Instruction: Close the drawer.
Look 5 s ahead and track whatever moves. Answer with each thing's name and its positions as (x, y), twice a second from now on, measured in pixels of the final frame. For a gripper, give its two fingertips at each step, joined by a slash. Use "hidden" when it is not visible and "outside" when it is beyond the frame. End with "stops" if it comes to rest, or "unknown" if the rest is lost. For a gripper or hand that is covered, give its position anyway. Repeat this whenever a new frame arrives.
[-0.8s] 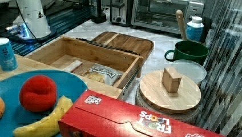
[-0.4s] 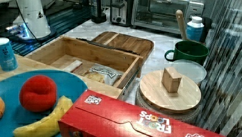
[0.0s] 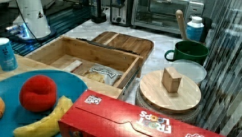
wooden drawer with black handle: (86, 65) (86, 65) (86, 65) (86, 65) (86, 65) (85, 67) (82, 69) (79, 72) (74, 76) (66, 84) (57, 92)
white chip bag: (101, 76) (101, 76) (101, 76) (101, 76) (101, 76) (99, 78) (97, 80) (94, 83) (93, 84) hidden hidden
small white and red packet: (72, 68) (72, 68) (72, 68) (72, 68) (72, 68) (70, 70) (67, 72) (64, 75) (62, 76) hidden hidden
robot gripper: outside outside outside (124, 25)/(126, 24) (117, 33)/(119, 33) (113, 40)/(114, 39) (110, 46)/(112, 45) (108, 52)/(109, 51) (104, 59)/(105, 58) (97, 67)/(99, 66) (91, 76)/(93, 75)

